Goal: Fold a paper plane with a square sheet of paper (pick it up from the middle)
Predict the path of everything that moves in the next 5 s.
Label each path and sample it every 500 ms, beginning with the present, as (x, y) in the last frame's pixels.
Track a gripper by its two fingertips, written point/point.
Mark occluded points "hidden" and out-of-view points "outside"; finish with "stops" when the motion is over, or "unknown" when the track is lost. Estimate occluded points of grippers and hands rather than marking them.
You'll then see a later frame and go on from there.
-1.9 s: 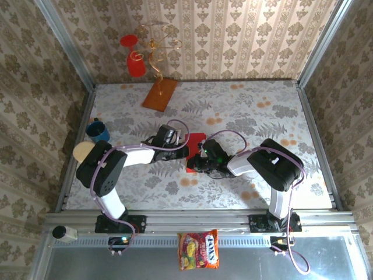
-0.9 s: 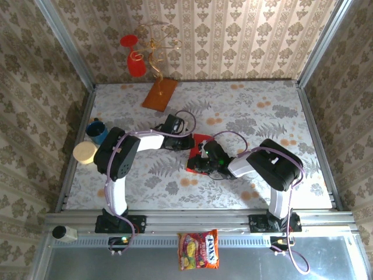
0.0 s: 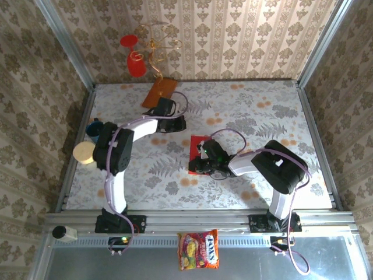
robot's left gripper: (185, 127)/(185, 127) (192, 142)/(192, 142) (193, 146)/(193, 146) (194, 146)/(194, 146) (188, 140)/(188, 140) (193, 137)/(193, 137) (191, 141)/(191, 141) (193, 148)/(193, 148) stops
robot's right gripper: (190, 170)/(190, 170) (192, 172)/(192, 172) (192, 173)/(192, 173) (201, 180)/(201, 180) (219, 171)/(219, 171) (219, 168)/(224, 171) (212, 168)/(218, 170) (208, 168)/(213, 171) (207, 169)/(211, 171) (205, 169)/(210, 171) (206, 170)/(212, 173)

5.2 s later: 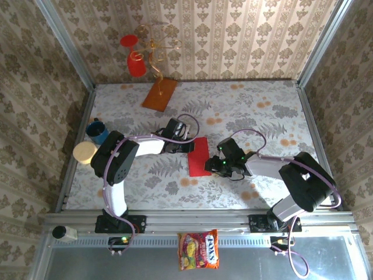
robot's right gripper: (206, 170)/(212, 173) (203, 170)/(209, 172) (203, 168)/(208, 170) (202, 167)/(206, 169) (200, 167)/(203, 169) (200, 170)/(206, 172) (201, 170)/(206, 173) (204, 169)/(210, 172) (203, 170)/(210, 173) (198, 156)/(210, 161) (194, 139)/(206, 146)

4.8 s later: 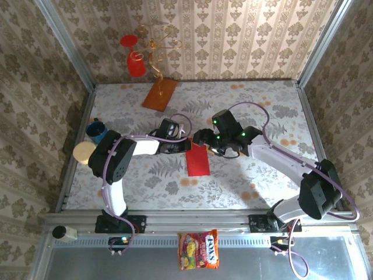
robot's right gripper: (195, 143)/(207, 150) (199, 133)/(210, 141) (198, 135)/(209, 142) (206, 158)/(214, 162) (206, 167)/(213, 170) (207, 168)/(212, 170) (207, 168)/(211, 170) (206, 167)/(209, 169) (204, 166)/(208, 168) (200, 165)/(205, 167) (198, 163)/(204, 166)

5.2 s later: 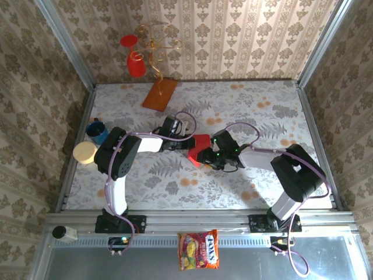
red folded paper: (199, 150) (200, 152) (201, 153) (200, 158) (200, 164) (201, 159) (201, 156) stops
robot's left gripper: (195, 145)/(195, 145) (195, 145)/(195, 145) (195, 145)/(195, 145) (195, 149)/(195, 149) (191, 157)/(191, 157) (195, 147)/(195, 147) (196, 143)/(196, 143) (195, 154)/(195, 154) stops
robot's right gripper: (198, 162)/(204, 166) (200, 165)/(208, 169) (202, 166)/(210, 171) (206, 165)/(213, 168) (209, 170)/(215, 173) (210, 170)/(216, 173) (208, 165)/(214, 168) (210, 169)/(216, 172) (210, 169)/(216, 171) (209, 167)/(213, 169) (206, 166)/(211, 168)

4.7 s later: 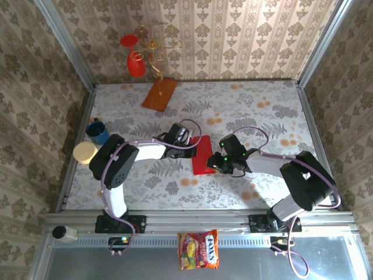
robot's right gripper: (208, 167)/(213, 169) (204, 165)/(210, 167) (201, 158)/(208, 162) (201, 151)/(207, 155) (201, 154)/(206, 156) (202, 154)/(206, 155) (201, 154)/(207, 157) (199, 155)/(205, 157) (203, 159)/(206, 160) (204, 160)/(208, 162) (202, 156)/(205, 158)

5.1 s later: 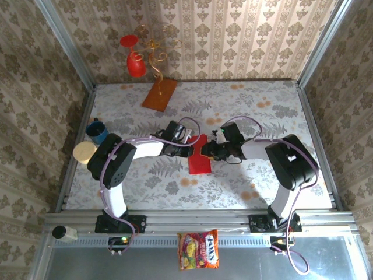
robot's left gripper: (192, 152)/(192, 152) (190, 150)/(194, 151) (188, 157)/(198, 162) (195, 164)/(207, 176) (197, 162)/(206, 172) (202, 166)/(202, 166) (203, 165)/(203, 165) (207, 167)/(207, 167) (208, 166)/(209, 166) (209, 163)/(209, 164) (204, 161)/(204, 161)
robot's right gripper: (201, 154)/(205, 156) (201, 153)/(204, 154) (200, 153)/(203, 155) (200, 152)/(203, 154) (199, 152)/(202, 155) (199, 153)/(202, 155) (205, 150)/(208, 153) (205, 145)/(205, 145) (209, 151)/(209, 151) stops

